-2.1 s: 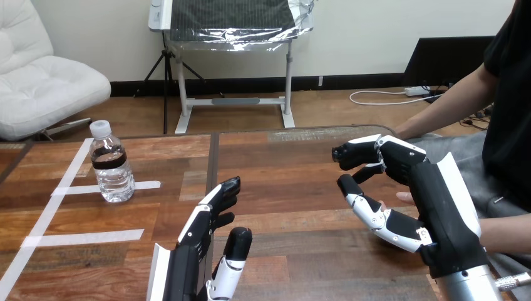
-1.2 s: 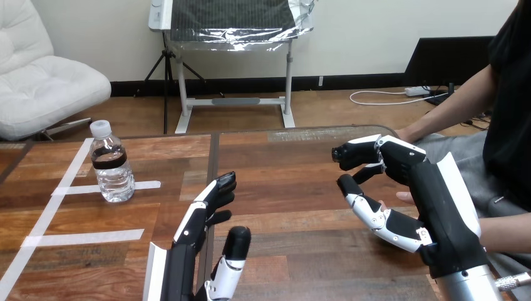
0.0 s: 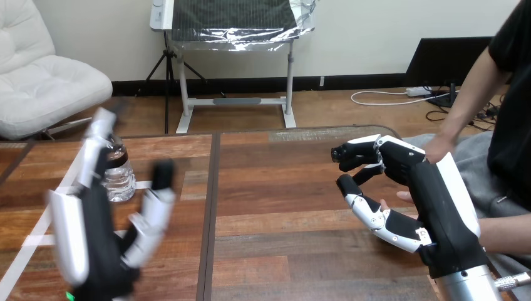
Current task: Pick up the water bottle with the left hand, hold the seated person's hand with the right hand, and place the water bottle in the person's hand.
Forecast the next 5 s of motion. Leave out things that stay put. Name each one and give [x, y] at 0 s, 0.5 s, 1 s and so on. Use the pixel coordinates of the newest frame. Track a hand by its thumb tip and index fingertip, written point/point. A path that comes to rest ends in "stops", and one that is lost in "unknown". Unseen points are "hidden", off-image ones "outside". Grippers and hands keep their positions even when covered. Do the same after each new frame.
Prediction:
left robot hand: [164, 162]/[123, 102] [140, 135]/[79, 73] [116, 108]/[35, 44] [113, 103]/[35, 42] [116, 107]/[54, 53] [124, 108]/[74, 60] [139, 107]/[96, 64] [148, 109]/[109, 70] [151, 111]/[114, 74] [154, 113]/[116, 76] [153, 117]/[115, 79]
human hand (person's right, farther from camera) on the left: [426, 170]/[410, 175] [460, 114]/[454, 105] [494, 57]/[497, 35] outside outside outside outside outside outside outside [386, 134]/[370, 130]

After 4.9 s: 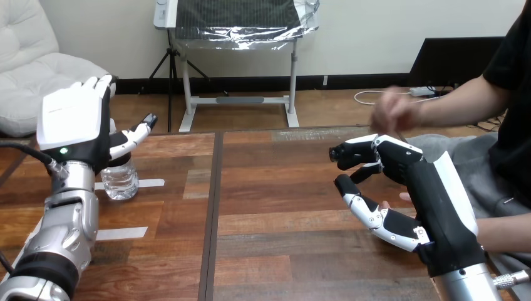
left robot hand: [154, 116]/[115, 78] [151, 121]/[114, 84] [149, 126]/[111, 93] [146, 130]/[108, 101] [149, 133]/[113, 108] [157, 135]/[120, 112] [160, 136]/[123, 112] [161, 136]/[126, 112] [162, 136]/[127, 111] [160, 134]/[122, 104] [158, 131]/[115, 95]
human hand (person's right, farther from camera) on the left: [390, 129]/[374, 125] [372, 153]/[353, 151] [374, 161]/[356, 161] [377, 169]/[359, 170] [377, 172]/[359, 174] stops

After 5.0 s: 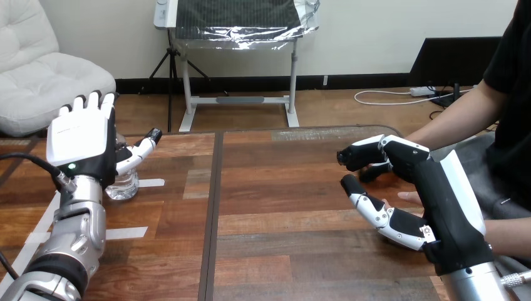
clear water bottle with black band: [116, 162] [116, 162] [116, 162] [116, 162] [117, 162] [121, 162] [127, 163] [137, 166] [150, 168] [162, 171] [169, 174]
left robot hand: [158, 131]/[115, 95] [155, 138]/[114, 106] [153, 146]/[114, 117] [155, 140]/[116, 114] [157, 136]/[119, 113] [162, 135]/[127, 114] [168, 137]/[134, 115] [175, 141]/[143, 117] [189, 146]/[158, 120] [200, 151]/[171, 122] [207, 157]/[179, 123]

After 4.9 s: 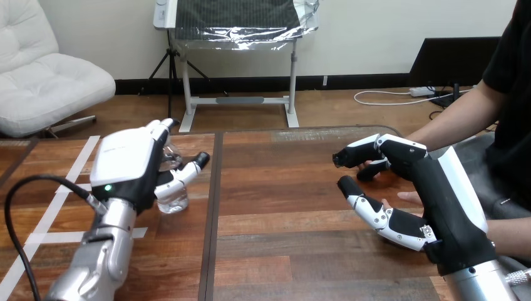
clear water bottle with black band: [168, 173] [176, 177] [181, 180] [182, 180] [178, 180] [173, 179] stops
left robot hand: [206, 155]/[177, 122] [214, 162]/[188, 127] [219, 166]/[194, 130] [220, 167]/[195, 131] [216, 171]/[189, 131] [212, 177]/[181, 131] [208, 181]/[174, 131] [208, 183]/[173, 128] [210, 181]/[175, 124] stops

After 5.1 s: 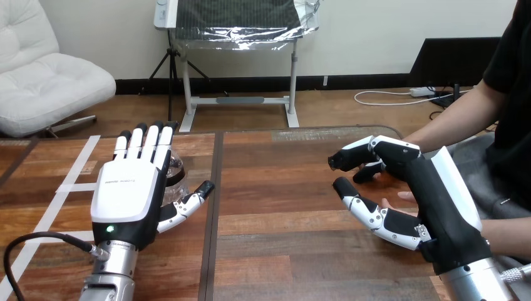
left robot hand: [211, 184]/[174, 123] [203, 172]/[156, 118] [195, 160]/[139, 114] [188, 150]/[123, 111] [184, 147]/[117, 117] [184, 143]/[117, 120] [189, 142]/[128, 123] [197, 143]/[142, 127] [205, 145]/[152, 130] [211, 147]/[161, 133] [211, 153]/[162, 134]

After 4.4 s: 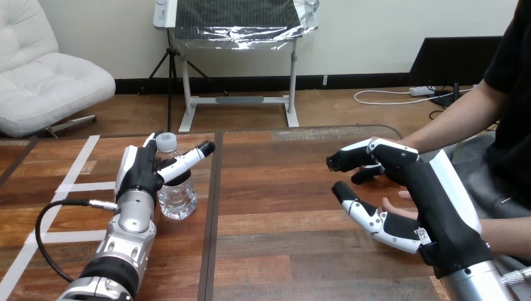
clear water bottle with black band: [174, 178] [176, 178] [177, 178] [178, 178] [179, 180] [179, 181] [180, 181] [180, 181] [181, 182] [186, 182] [196, 177]
left robot hand: [212, 146]/[161, 133] [211, 152]/[162, 134] [211, 158]/[163, 135] [211, 164]/[164, 136] [207, 162]/[168, 137] [204, 160]/[172, 137] [204, 160]/[172, 137] [205, 160]/[172, 137] [205, 160]/[173, 137] [208, 159]/[179, 139] [216, 153]/[188, 135]

